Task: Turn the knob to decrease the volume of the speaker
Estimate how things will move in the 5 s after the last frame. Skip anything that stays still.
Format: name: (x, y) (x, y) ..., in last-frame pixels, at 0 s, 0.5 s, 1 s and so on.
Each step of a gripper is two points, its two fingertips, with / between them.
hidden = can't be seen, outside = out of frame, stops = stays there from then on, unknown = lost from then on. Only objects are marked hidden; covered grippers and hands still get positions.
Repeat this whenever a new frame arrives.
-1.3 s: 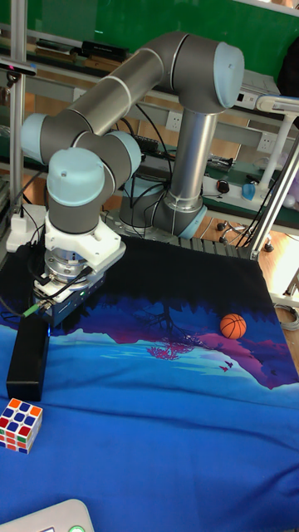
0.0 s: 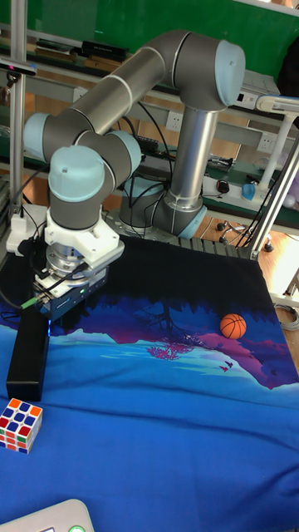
gripper: (64, 325)/(80, 313) (61, 325)/(78, 314) (61, 325)/(78, 314) (59, 325)/(77, 315) (58, 327)/(77, 317) (58, 328)/(77, 319) (58, 330)/(78, 320) (58, 327)/(78, 319) (57, 325)/(78, 318) stops

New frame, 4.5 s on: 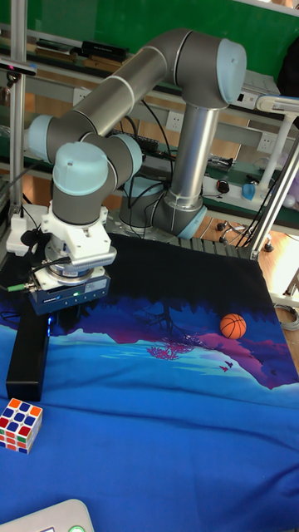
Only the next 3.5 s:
gripper: (57, 324)/(78, 316) (56, 323)/(78, 317) (56, 323)/(78, 318) (55, 329)/(78, 325) (54, 337)/(78, 333) (56, 330)/(82, 326) (65, 314)/(95, 312) (102, 320)/(109, 321)

